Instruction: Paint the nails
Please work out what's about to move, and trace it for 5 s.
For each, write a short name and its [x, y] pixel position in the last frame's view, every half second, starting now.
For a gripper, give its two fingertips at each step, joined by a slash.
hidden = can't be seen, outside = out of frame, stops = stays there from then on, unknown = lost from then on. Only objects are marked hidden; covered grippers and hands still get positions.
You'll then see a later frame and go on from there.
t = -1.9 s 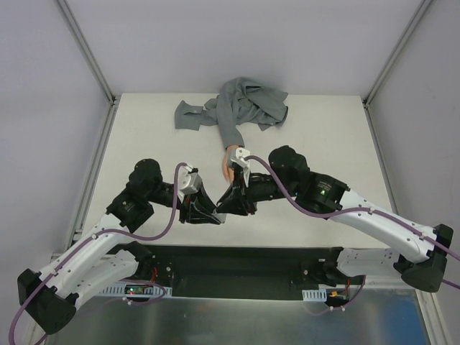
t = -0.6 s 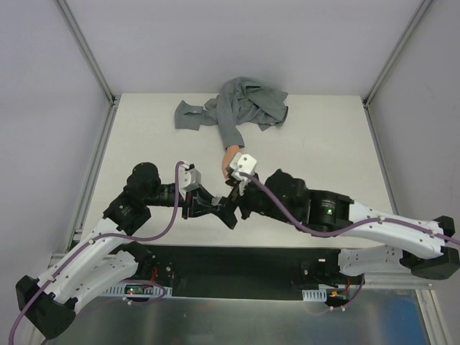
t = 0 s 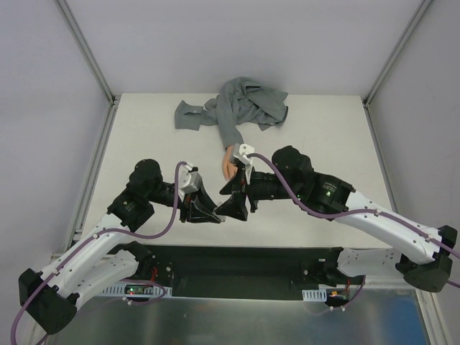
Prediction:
small nail polish bottle with white cap: [219, 215] hidden hidden [214, 197] [218, 206] [220, 215] [215, 211] hidden [216, 200] [219, 211] [219, 215]
robot's left gripper: [223, 214]/[222, 218] [223, 213]/[222, 217] [214, 195]/[215, 199] [219, 196]/[220, 200] [224, 212]/[223, 216] [223, 216]/[222, 220] [221, 213]/[220, 217] [213, 196]/[214, 200] [217, 197]/[218, 201] [223, 217]/[221, 221] [222, 218]/[221, 222]
robot's right gripper: [215, 211]/[219, 194] [214, 207]/[215, 206] [210, 190]/[212, 189] [215, 192]/[235, 182] [218, 204]/[231, 183] [214, 221]/[218, 206] [210, 207]/[210, 206] [208, 191]/[211, 190] [203, 205]/[224, 184] [216, 226]/[221, 200] [214, 220]/[216, 202]

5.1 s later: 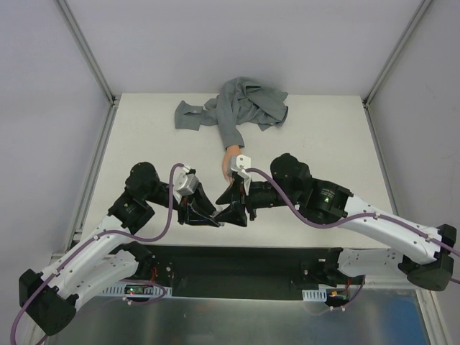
small nail polish bottle with white cap: [219, 216] [215, 211] [204, 196] [216, 202] [218, 211] [218, 211] hidden hidden [219, 212] [219, 214] hidden
robot's left gripper: [222, 218]/[221, 222] [219, 207]/[220, 211] [210, 195]/[211, 198] [220, 203]/[220, 207] [222, 216]/[221, 220] [222, 214]/[221, 218] [213, 194]/[214, 198] [218, 196]/[218, 199] [222, 210]/[221, 214] [221, 210]/[220, 214] [209, 190]/[211, 194]
robot's right gripper: [214, 218]/[215, 204] [212, 205]/[212, 204] [208, 188]/[210, 188] [206, 201]/[223, 187] [215, 219]/[218, 205] [214, 211]/[215, 209] [208, 188]/[211, 187] [202, 198]/[220, 185] [211, 208]/[215, 197] [212, 204]/[212, 203] [204, 183]/[206, 183]

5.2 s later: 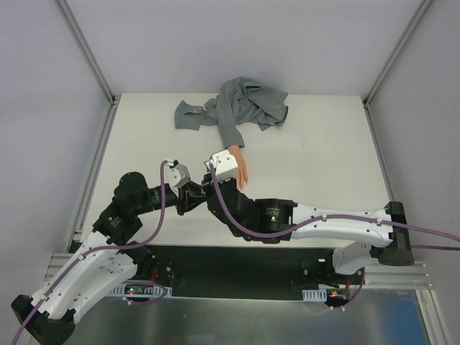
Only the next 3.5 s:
small nail polish bottle with white cap: hidden hidden [236, 197] hidden hidden hidden [226, 225] [226, 225]
robot's left gripper: [208, 188]/[210, 192] [207, 181]/[213, 196] [206, 180]/[213, 210] [192, 166]/[208, 191] [192, 166]/[208, 190] [192, 166]/[208, 190] [193, 166]/[209, 190] [195, 166]/[212, 189]
robot's right gripper: [204, 181]/[206, 180] [202, 184]/[204, 183] [234, 187]/[236, 186] [234, 210]/[236, 209] [225, 218]/[227, 217] [216, 219]/[229, 214] [264, 185]/[286, 185] [297, 185]/[325, 186]

